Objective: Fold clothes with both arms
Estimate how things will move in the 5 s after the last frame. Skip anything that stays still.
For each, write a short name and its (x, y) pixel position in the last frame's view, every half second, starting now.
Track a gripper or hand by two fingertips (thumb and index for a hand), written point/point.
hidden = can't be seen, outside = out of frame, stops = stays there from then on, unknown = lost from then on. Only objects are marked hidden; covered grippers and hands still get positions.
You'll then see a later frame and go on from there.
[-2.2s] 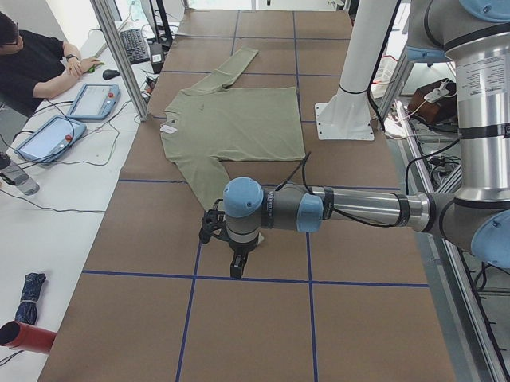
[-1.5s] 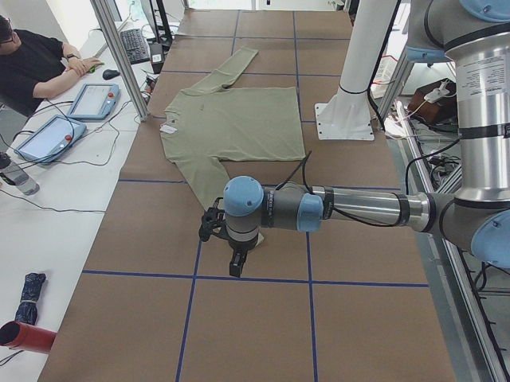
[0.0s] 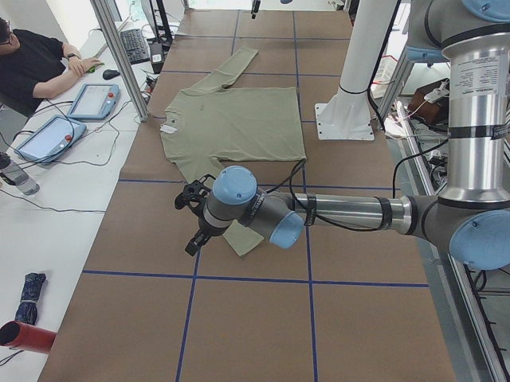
human hand on the left: (93, 60)/(103, 63) (93, 60)/(103, 63) (93, 60)/(103, 63) (93, 60)/(103, 63) (93, 60)/(103, 63) (93, 60)/(103, 63) (93, 60)/(103, 63) (93, 60)/(102, 61) (65, 53)/(71, 50) (11, 40)/(10, 32) (4, 39)/(3, 29)
robot's right gripper: (253, 20)/(252, 16) (249, 40)/(249, 36) (246, 47)/(246, 44) (244, 50)/(244, 46) (244, 51)/(244, 47) (243, 51)/(244, 48) (243, 50)/(243, 49) (242, 48)/(242, 48) (239, 43)/(239, 43) (234, 35)/(234, 35) (221, 46)/(221, 46)

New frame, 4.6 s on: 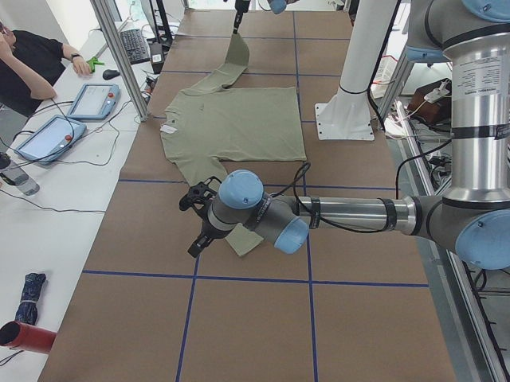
human hand on the left: (2, 38)/(1, 29) (4, 39)/(3, 29) (6, 39)/(6, 30) (8, 40)/(9, 31) (8, 40)/(10, 32) (8, 40)/(12, 33) (7, 40)/(11, 33) (6, 38)/(9, 31) stops
robot's left gripper: (196, 251)/(216, 230) (196, 252)/(216, 231) (196, 254)/(216, 232) (198, 260)/(217, 238) (199, 264)/(218, 242) (199, 265)/(218, 242) (199, 265)/(218, 242) (195, 260)/(214, 238) (187, 238)/(208, 219) (211, 217)/(229, 199) (237, 224)/(253, 207)
robot's right gripper: (232, 35)/(232, 35) (218, 49)/(218, 49) (197, 63)/(197, 63) (201, 91)/(201, 90) (205, 110)/(205, 110) (202, 112)/(203, 112) (200, 112)/(202, 111) (193, 110)/(204, 104) (189, 90)/(200, 79) (201, 54)/(204, 44) (221, 22)/(218, 14)

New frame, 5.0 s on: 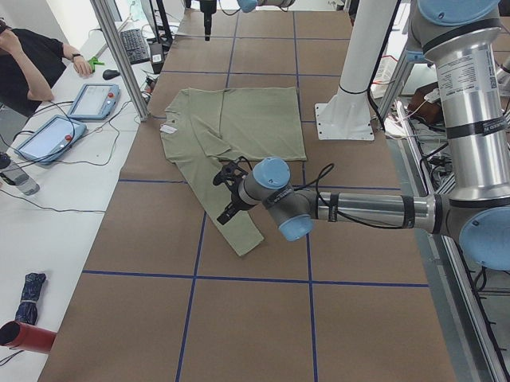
olive green long-sleeve shirt: (226, 138) (226, 138) (226, 138) (226, 138) (226, 138) (226, 137) (227, 134) (228, 130) (230, 127) stops
human hand on the left: (6, 37)/(8, 30) (5, 37)/(7, 30) (5, 37)/(5, 30) (4, 38)/(4, 31) (4, 39)/(3, 32) (3, 40)/(2, 32) (3, 40)/(1, 32) (7, 39)/(8, 29) (15, 36)/(19, 25) (16, 36)/(22, 26) (9, 41)/(12, 32)
robot's left gripper: (237, 224)/(253, 207) (254, 232)/(267, 216) (257, 242)/(270, 227) (259, 245)/(268, 235) (263, 240)/(263, 240) (250, 220)/(250, 219) (216, 176)/(216, 176) (198, 118)/(198, 118) (207, 81)/(207, 81) (222, 81)/(222, 81) (231, 81)/(231, 81)
robot's right gripper: (220, 22)/(218, 15) (242, 12)/(239, 5) (244, 11)/(242, 4) (245, 11)/(242, 4) (245, 11)/(242, 4) (246, 11)/(243, 4) stops

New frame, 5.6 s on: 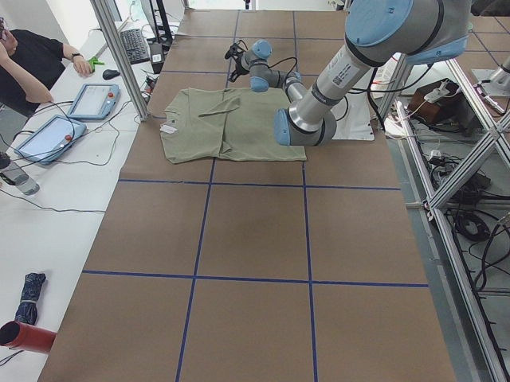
robot's left gripper: (229, 80)/(233, 76) (220, 92)/(229, 80) (205, 113)/(217, 101) (186, 141)/(203, 131) (185, 149)/(203, 138) stops
robot's right gripper: (247, 11)/(245, 3) (239, 17)/(236, 10) (229, 49)/(227, 41) (225, 82)/(222, 72) (231, 102)/(227, 92) (234, 108)/(231, 99) (233, 109)/(231, 101) (233, 109)/(231, 103) stops

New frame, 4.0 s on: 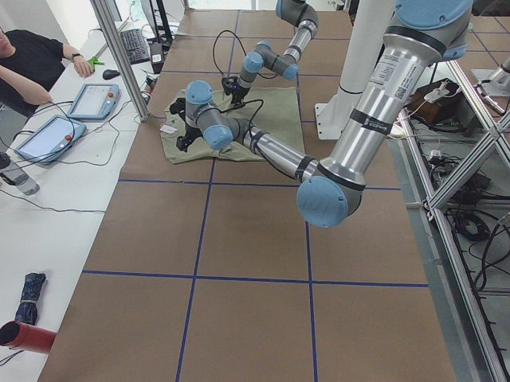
robot's right gripper: (234, 109)/(232, 104) (234, 109)/(232, 104) (233, 107)/(233, 106) (231, 105)/(231, 105) (227, 103)/(227, 103) (225, 113)/(225, 108) (225, 114)/(224, 109) (225, 113)/(223, 108) (223, 109)/(223, 109) (210, 97)/(210, 96) (205, 94)/(204, 91)

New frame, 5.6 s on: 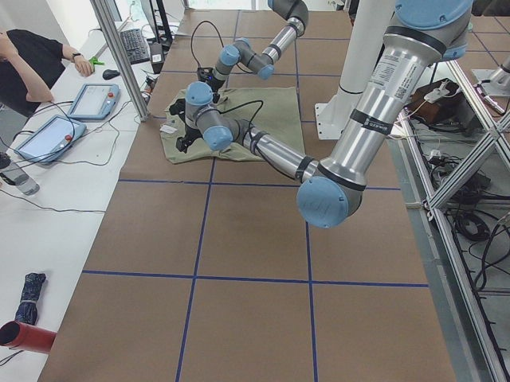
robot's left gripper: (185, 151)/(203, 140) (186, 153)/(204, 142) (187, 155)/(204, 144) (187, 156)/(204, 145) (187, 156)/(205, 145) (187, 156)/(205, 145) (187, 155)/(205, 144) (187, 154)/(205, 143) (187, 154)/(205, 143) (198, 148)/(212, 133) (237, 139)/(244, 121)
robot's right gripper: (209, 103)/(206, 91) (215, 109)/(212, 97) (214, 108)/(212, 101) (212, 109)/(210, 103) (211, 107)/(210, 102) (210, 104)/(210, 104) (208, 99)/(208, 99) (207, 90)/(207, 90) (208, 91)/(206, 86) (215, 93)/(213, 83) (244, 83)/(245, 77)

